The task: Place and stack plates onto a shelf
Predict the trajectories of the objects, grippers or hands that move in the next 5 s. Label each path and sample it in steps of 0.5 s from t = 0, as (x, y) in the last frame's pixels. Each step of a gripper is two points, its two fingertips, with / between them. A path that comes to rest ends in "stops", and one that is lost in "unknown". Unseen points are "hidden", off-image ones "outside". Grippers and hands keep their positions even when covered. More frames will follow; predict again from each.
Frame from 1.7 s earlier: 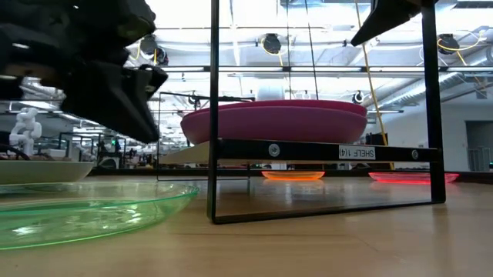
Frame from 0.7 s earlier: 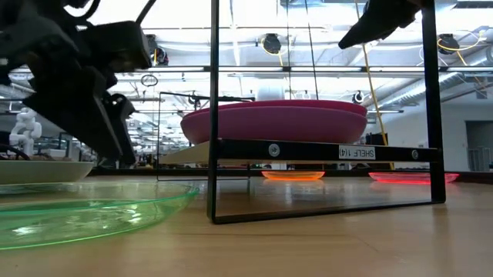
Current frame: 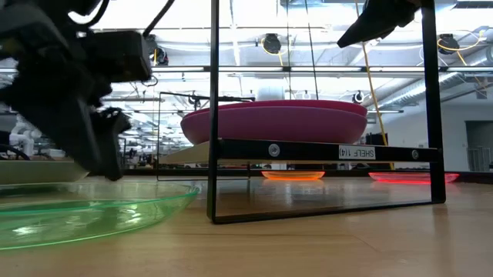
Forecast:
translucent green plate: (77, 213) (77, 213) (70, 211) (74, 136) (129, 101) (186, 107) (206, 110) (223, 115) (230, 125) (230, 133) (230, 139)
black-framed wooden shelf: (297, 150) (297, 150) (297, 150) (297, 150) (297, 150) (297, 150) (297, 150) (296, 150) (294, 150) (289, 151) (285, 151)
robot's left gripper: (117, 181)/(93, 171) (109, 198)/(94, 195) (106, 193)/(105, 193) (107, 104)/(107, 104) (145, 87)/(145, 87) (176, 93)/(176, 93) (189, 92)/(189, 92) (198, 103)/(198, 103) (198, 114)/(198, 114) (197, 118)/(197, 117) (195, 118)/(198, 117)

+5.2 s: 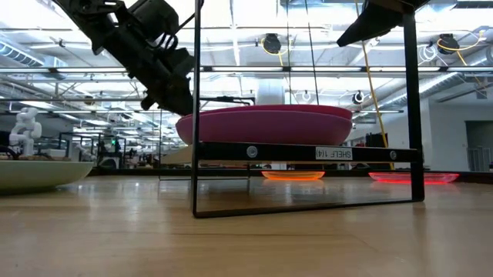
translucent pink plate: (414, 178) (414, 178) (414, 178) (414, 178) (414, 178) (414, 178) (415, 177) (414, 176) (395, 165) (356, 140) (297, 104)
black-framed wooden shelf: (283, 152) (296, 151) (309, 150) (314, 149) stops
opaque purple plate: (264, 129) (276, 127) (289, 125) (293, 124) stops
opaque magenta plate: (265, 120) (277, 117) (289, 114) (294, 113) stops
robot's left gripper: (198, 117)/(200, 115) (199, 90)/(200, 87) (171, 63)/(171, 60) (163, 49)/(161, 45) stops
robot's right gripper: (340, 43)/(339, 44) (340, 55)/(341, 55) (342, 92)/(342, 92) (383, 140)/(385, 140) (392, 161)/(395, 158) (401, 174)/(407, 168) (405, 176)/(407, 174) (408, 176)/(408, 175) (387, 164)/(387, 164) (353, 131)/(353, 131) (317, 97)/(317, 97)

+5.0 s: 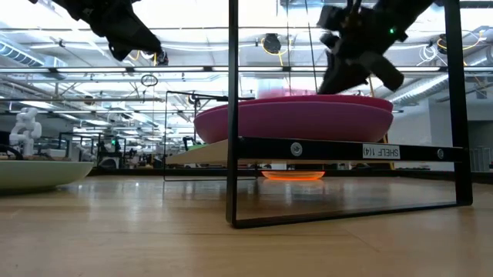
translucent pink plate: (297, 104) (271, 90) (243, 98) (235, 111) (233, 111) (233, 119) (234, 135) (235, 143) stops
robot's left gripper: (160, 49)/(159, 45) (154, 42)/(152, 37) (151, 47)/(149, 43) (154, 62)/(153, 58) (153, 60)/(151, 56) (154, 59)/(152, 55) (155, 58)/(153, 54) (155, 57)/(154, 53) (149, 53)/(148, 47) (92, 68)/(88, 61) (39, 117)/(32, 113)
robot's right gripper: (317, 97)/(317, 97) (305, 89)/(305, 89) (282, 100)/(282, 100) (270, 119)/(270, 119) (268, 118)/(268, 118) (265, 130)/(265, 130) (264, 139)/(263, 137) (271, 116)/(266, 111) (274, 67)/(271, 62) outside (305, 14)/(303, 14)

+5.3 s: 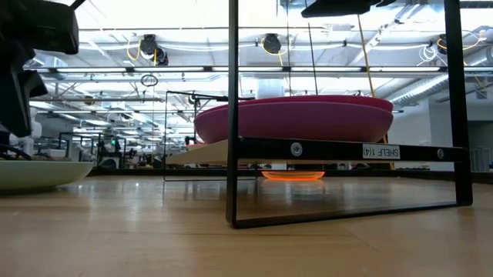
opaque pale green plate: (27, 175) (27, 175) (28, 175) (30, 173) (36, 168) (43, 165) (74, 121) (136, 64) (217, 44) (254, 62) (286, 78)
robot's left gripper: (26, 135)/(22, 132) (32, 134)/(31, 130) (29, 158)/(29, 156) (32, 176)/(31, 175) (17, 181)/(17, 181) (10, 151)/(10, 151) (27, 98)/(27, 98) (68, 37)/(68, 37) (161, 33)/(161, 33) (210, 47)/(210, 47) (216, 63)/(216, 63)
robot's right gripper: (305, 13)/(303, 13) (305, 13)/(303, 13) (305, 12)/(303, 13) (305, 12)/(303, 13) (305, 12)/(303, 13) (305, 12)/(303, 13) (305, 12)/(303, 13) (305, 12)/(303, 13) (309, 27)/(307, 26) (325, 32)/(324, 32) (333, 23)/(332, 23)

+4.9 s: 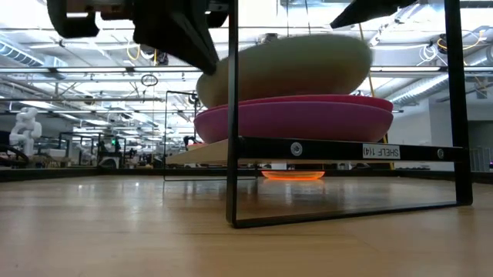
opaque pale green plate: (284, 76) (294, 87) (297, 98) (297, 102) stops
robot's left gripper: (216, 69)/(216, 69) (217, 70)/(214, 71) (223, 73)/(211, 73) (210, 29)/(205, 26) (167, 81)/(162, 80) (160, 112)/(155, 112) (166, 99)/(159, 98) (166, 98)/(160, 97) (165, 97)/(158, 96) (165, 97)/(158, 96) (159, 103)/(152, 102)
robot's right gripper: (333, 23)/(332, 23) (333, 23)/(332, 23) (333, 24)/(332, 25) (319, 69)/(319, 68) (305, 119)/(305, 118) (308, 149)/(307, 147) (309, 158)/(308, 153) (308, 164)/(307, 159) (307, 174)/(306, 168) (306, 176)/(306, 174) (303, 165)/(303, 165)

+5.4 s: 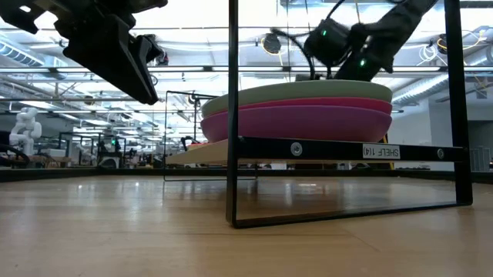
translucent orange plate: hidden hidden (257, 78) (252, 88) (244, 103) (238, 119) (237, 133) (235, 142) stops
robot's left gripper: (155, 102)/(149, 101) (147, 99)/(140, 96) (149, 97)/(142, 94) (145, 93)/(138, 90) (143, 92)/(136, 89) (142, 92)/(134, 88) (138, 91)/(129, 87) (133, 90)/(124, 86) outside outside outside
robot's right gripper: (302, 138)/(302, 138) (301, 100)/(301, 100) (291, 84)/(291, 84) (278, 85)/(278, 85) (268, 114)/(268, 114) (268, 114)/(268, 114) (270, 115)/(266, 111) (270, 112)/(266, 108) (285, 51)/(283, 50) (298, 37)/(295, 36) (304, 35)/(300, 34)

